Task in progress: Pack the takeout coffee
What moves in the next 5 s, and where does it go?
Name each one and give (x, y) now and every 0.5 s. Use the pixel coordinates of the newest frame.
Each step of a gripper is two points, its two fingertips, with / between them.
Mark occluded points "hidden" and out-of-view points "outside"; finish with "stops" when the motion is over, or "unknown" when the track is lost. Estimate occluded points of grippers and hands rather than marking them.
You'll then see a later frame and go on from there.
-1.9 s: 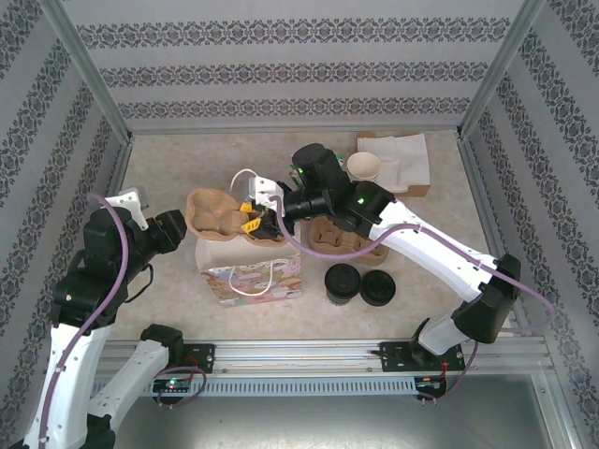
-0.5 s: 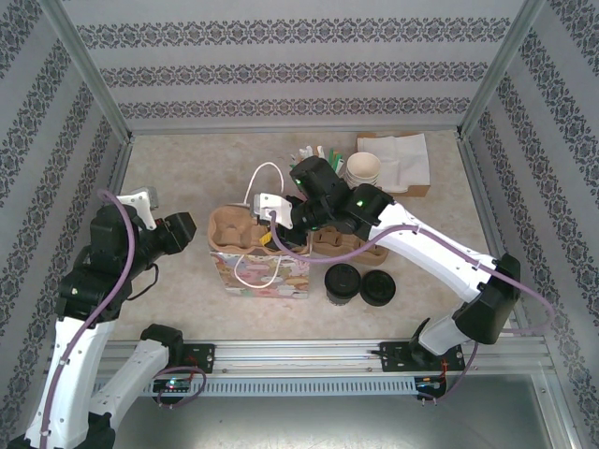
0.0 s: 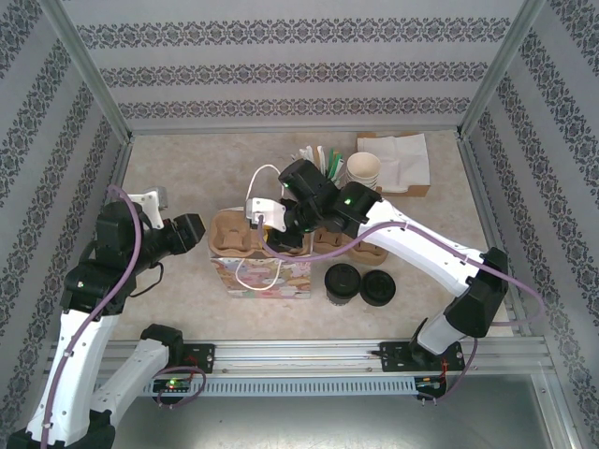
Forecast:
robot's left gripper: (184, 225)/(201, 221) (194, 226)/(210, 222) (192, 225)/(210, 221) (190, 225)/(210, 220) (194, 225)/(214, 221) (196, 226)/(215, 222) (198, 232)/(216, 228) (197, 239)/(214, 235) (193, 240)/(210, 237) (194, 239)/(209, 235) (205, 234)/(218, 230)

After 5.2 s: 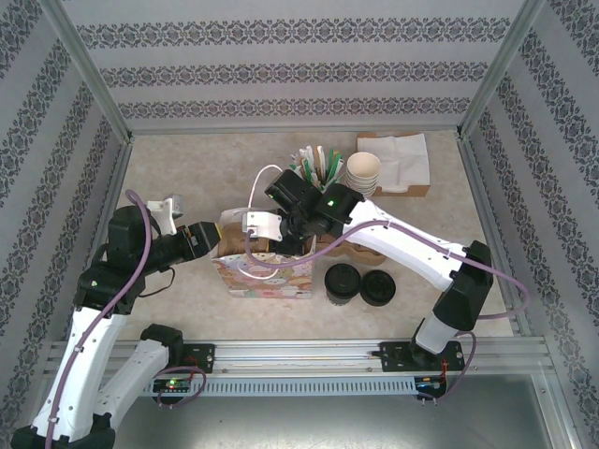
brown cardboard cup carrier: (263, 243) (265, 244) (267, 246) (268, 247) (269, 249) (268, 252) (268, 254) (268, 255) (268, 258) (267, 262) hidden
robot's right gripper: (268, 252)/(268, 241) (267, 253)/(267, 242) (270, 255)/(269, 244) (271, 259)/(270, 249) (272, 260)/(271, 250) (270, 264)/(270, 255) (269, 265)/(269, 255) (270, 269)/(270, 260) (269, 272)/(269, 264) (269, 276)/(268, 267) (271, 278)/(271, 269)

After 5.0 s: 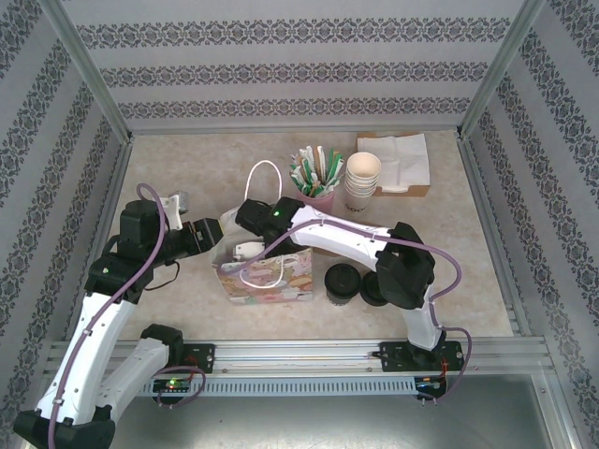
robot's left gripper: (208, 231)/(221, 227) (207, 231)/(220, 227) (207, 231)/(220, 228) (207, 231)/(220, 228) (207, 231)/(220, 228) (207, 231)/(220, 228) (206, 231)/(219, 227) (206, 231)/(219, 227) (206, 230)/(219, 226) (203, 225)/(216, 221) (198, 220)/(211, 216)
robot's right gripper: (271, 278)/(271, 270) (273, 281)/(272, 273) (273, 286)/(273, 277) (273, 291)/(272, 281) (273, 292)/(273, 281) (270, 292)/(269, 272) (267, 285)/(267, 261) (263, 270)/(265, 246) (260, 259)/(263, 233) (259, 242)/(266, 215) (270, 220)/(285, 194)

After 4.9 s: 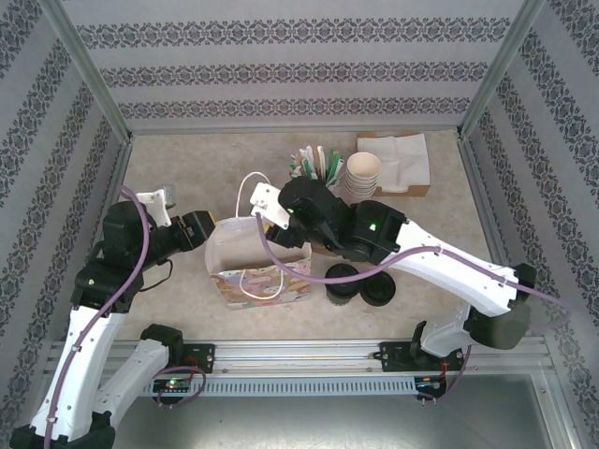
black lidded coffee cup: (342, 283) (342, 283) (342, 283) (342, 283) (342, 283) (342, 283) (342, 283) (342, 283) (341, 283) (342, 278) (351, 248)
robot's right gripper: (266, 226)/(279, 199) (308, 193)/(337, 170) (364, 219)/(399, 214) (343, 275)/(381, 270) (333, 284)/(365, 281) (328, 283)/(360, 280) (328, 282)/(358, 280) (328, 282)/(356, 280) (328, 283)/(355, 280) (332, 279)/(356, 274) (348, 259)/(371, 247)

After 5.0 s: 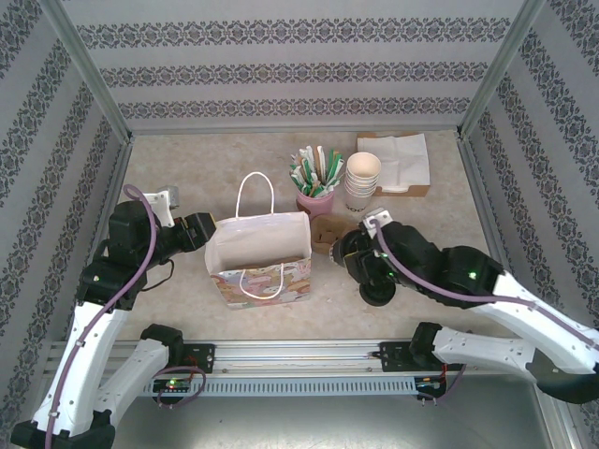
black lidded coffee cup: (351, 248) (335, 213) (312, 224) (290, 235) (280, 241) (278, 244) (278, 246) (279, 250) (279, 253) stops
robot's left gripper: (198, 223)/(212, 219) (200, 221)/(214, 219) (205, 227)/(218, 226) (206, 229)/(220, 229) stops
robot's right gripper: (348, 259)/(371, 247) (339, 229)/(359, 207) (298, 232)/(308, 205) (289, 244)/(292, 218) (284, 247)/(281, 221) (282, 250)/(278, 226) (280, 253)/(276, 230) (282, 258)/(279, 236) (282, 261)/(278, 239) (283, 265)/(279, 243) (282, 268)/(278, 247)

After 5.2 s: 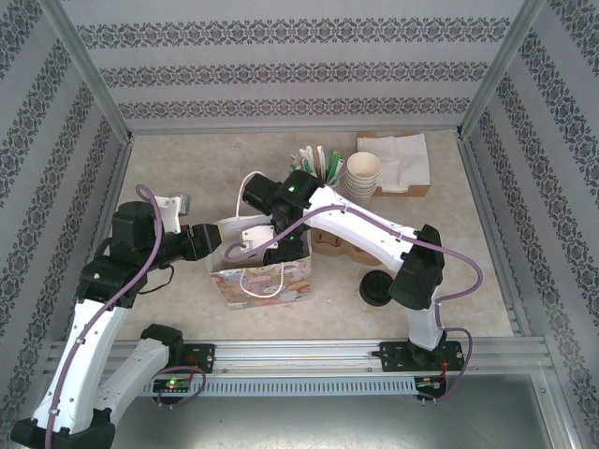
black lidded coffee cup: (281, 258) (281, 261) (282, 263) (283, 265) (283, 267) (283, 270) (282, 271) (280, 272) hidden hidden hidden
robot's right gripper: (283, 269)/(279, 248) (283, 273)/(279, 252) (283, 279)/(278, 257) (283, 281)/(279, 259) (283, 283)/(279, 261) (282, 286)/(278, 265) (282, 286)/(277, 265) (280, 286)/(276, 265) (280, 289)/(275, 267) stops

